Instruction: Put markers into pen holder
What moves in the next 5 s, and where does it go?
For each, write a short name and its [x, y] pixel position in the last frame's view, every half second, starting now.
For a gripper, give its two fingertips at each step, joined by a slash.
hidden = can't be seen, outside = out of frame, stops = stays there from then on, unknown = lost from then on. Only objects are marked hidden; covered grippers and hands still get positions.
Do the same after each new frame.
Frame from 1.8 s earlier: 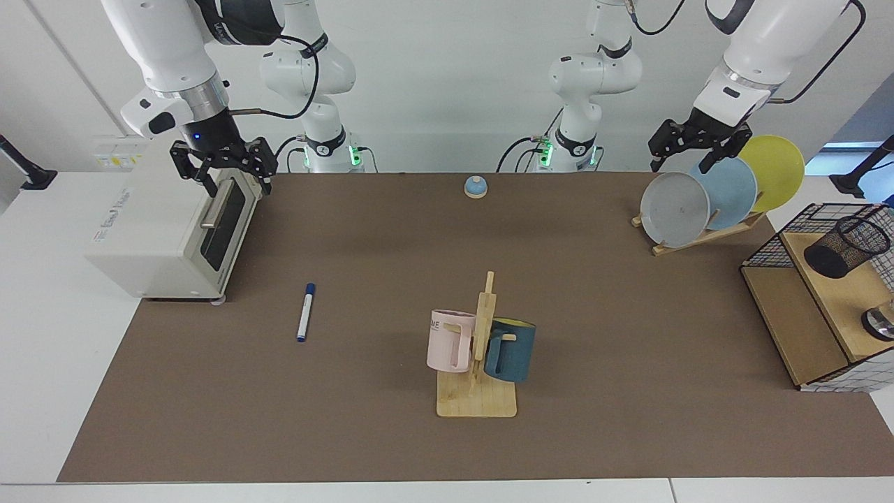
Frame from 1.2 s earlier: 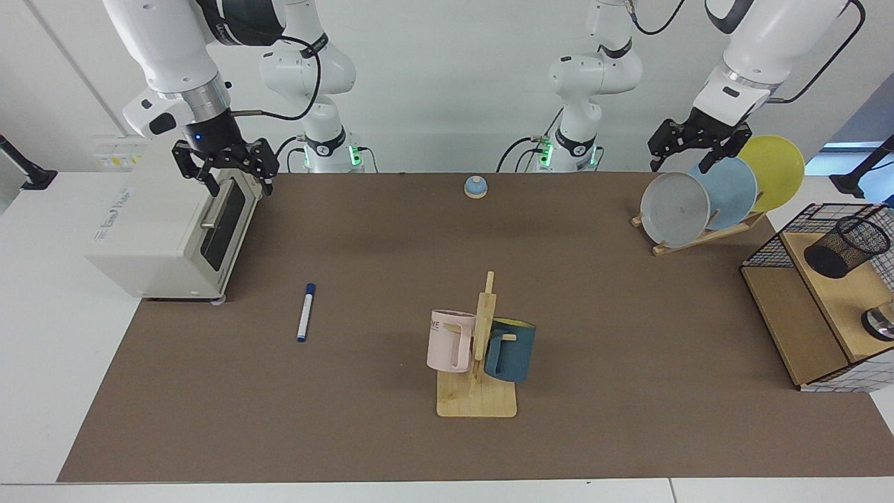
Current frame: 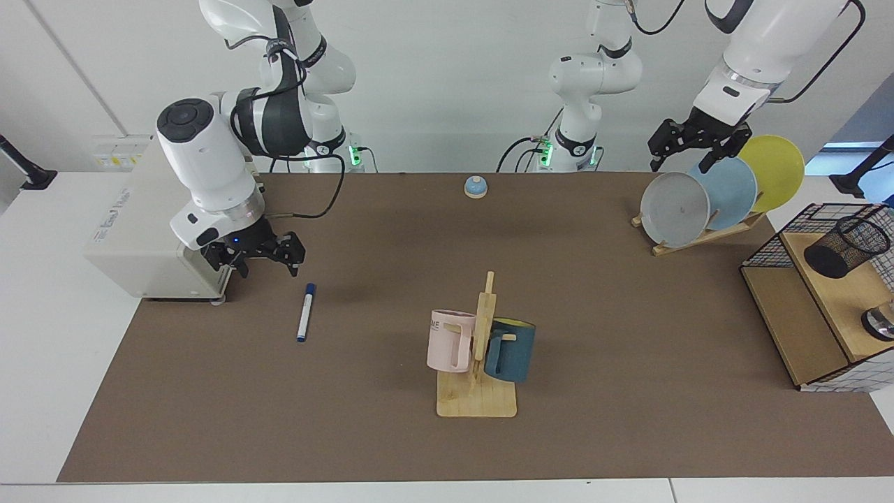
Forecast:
white marker with blue cap: [306, 312] [306, 312] [306, 312] [306, 312] [306, 312] [317, 306] [338, 279] [369, 245] [408, 206] [431, 179] [437, 164]
robot's left gripper: [655, 169]/[701, 170] [655, 169]/[701, 170] [655, 169]/[701, 170] [655, 169]/[701, 170] [655, 169]/[701, 170] [655, 169]/[701, 170] [655, 169]/[701, 170] [618, 172]/[666, 176] [579, 169]/[627, 183] [498, 163]/[539, 182] [466, 154]/[504, 174]
robot's right gripper: [248, 274]/[294, 273] [267, 305]/[309, 305] [278, 320]/[317, 320] [279, 330]/[317, 329] [291, 337]/[307, 337] [307, 333]/[314, 334] [311, 306]/[318, 309] [339, 268]/[344, 272] [377, 226]/[382, 231] [400, 191]/[403, 196] [407, 179]/[412, 184]

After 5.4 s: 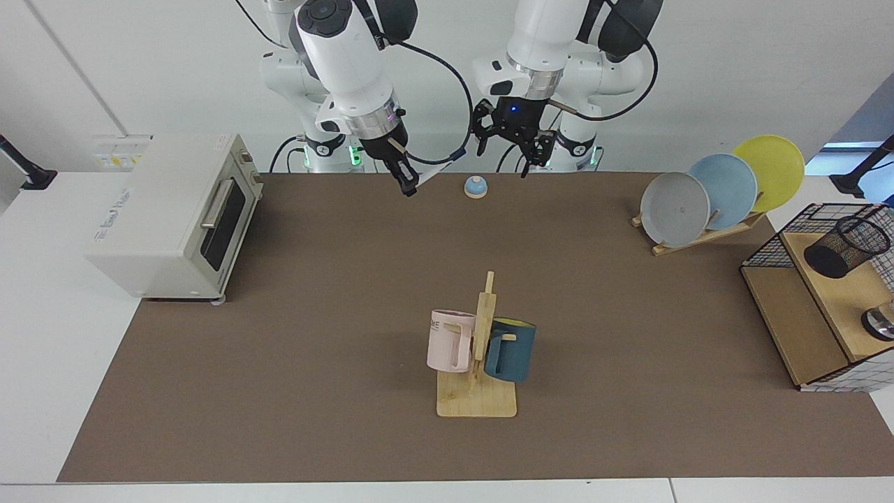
white marker with blue cap: [436, 169] [441, 167] [445, 166] [447, 164] [448, 163] [448, 163] [448, 162] [448, 160] [448, 158] [460, 161] [503, 163]
robot's left gripper: [481, 155]/[521, 175] [458, 141]/[497, 162] [449, 141]/[480, 160] [460, 155]/[470, 161] [463, 157]/[465, 157] [456, 150]/[469, 156] [453, 137]/[478, 148] [464, 141]/[475, 146] [464, 138]/[473, 142] [472, 135]/[480, 138] [502, 130]/[510, 132]
robot's right gripper: [408, 188]/[411, 193] [412, 184]/[415, 189] [415, 183]/[418, 188] [417, 181]/[420, 187] [419, 180]/[422, 186] [420, 180]/[422, 185] [419, 181]/[422, 187] [417, 182]/[420, 187] [418, 181]/[421, 186] [417, 176]/[428, 188] [405, 168]/[429, 192]

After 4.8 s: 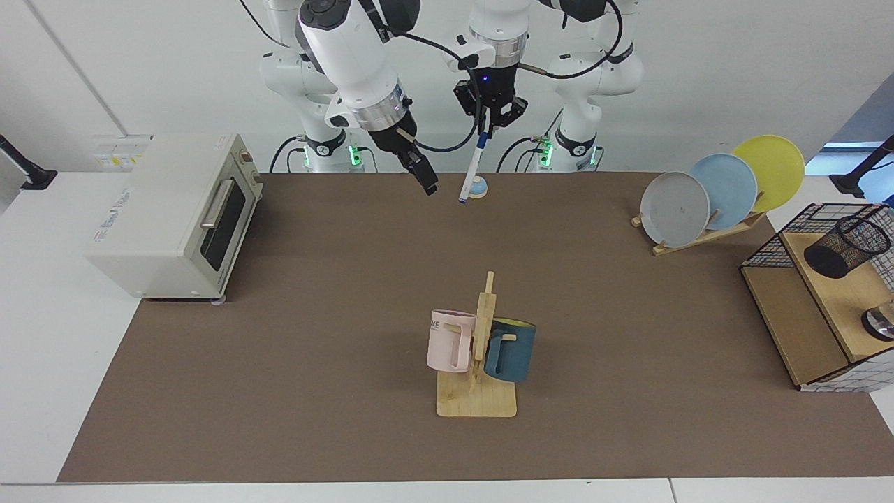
white marker with blue cap: [474, 166] [547, 158] [654, 136] [753, 123] [862, 131] [881, 151] [873, 168] [865, 184] [850, 195] [844, 204] [845, 208]
robot's left gripper: [480, 134]/[487, 136] [553, 124]/[561, 126] [651, 103]/[660, 105] [779, 85]/[790, 88] [888, 86]/outside outside outside [892, 148]/outside [874, 162]/[885, 166] [868, 171]/[879, 175] [869, 177]/[879, 180]
robot's right gripper: [411, 168]/[431, 191] [375, 183]/[402, 204] [333, 215]/[367, 231] [278, 233]/[325, 232] [244, 226]/[294, 216] stops

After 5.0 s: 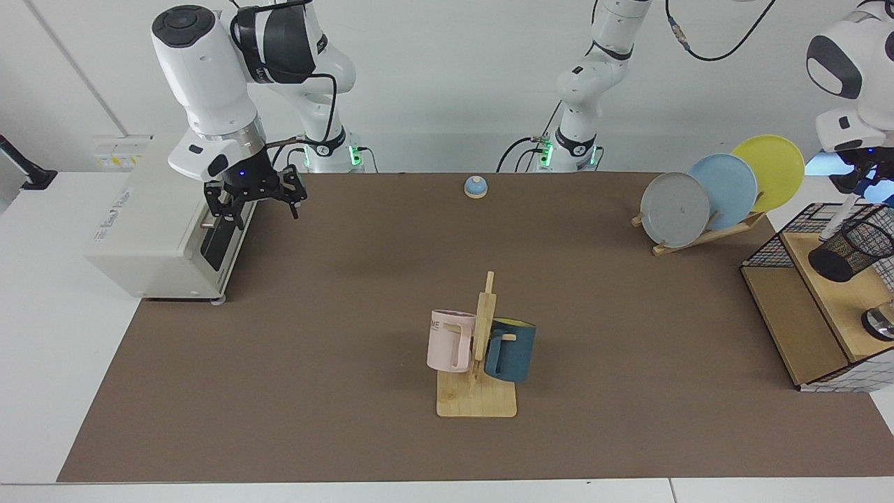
white marker with blue cap: [845, 208] [846, 208] [849, 208] [852, 206] [865, 198] [888, 187] [893, 216] [882, 222] [870, 235] [865, 240] [865, 240]
robot's left gripper: [869, 177]/[879, 180] [869, 177]/[880, 181] [870, 177]/[881, 181] [874, 175]/[885, 178] [887, 160]/outside outside outside outside [870, 186]/outside [811, 186]/[873, 194] [714, 155]/[767, 153]

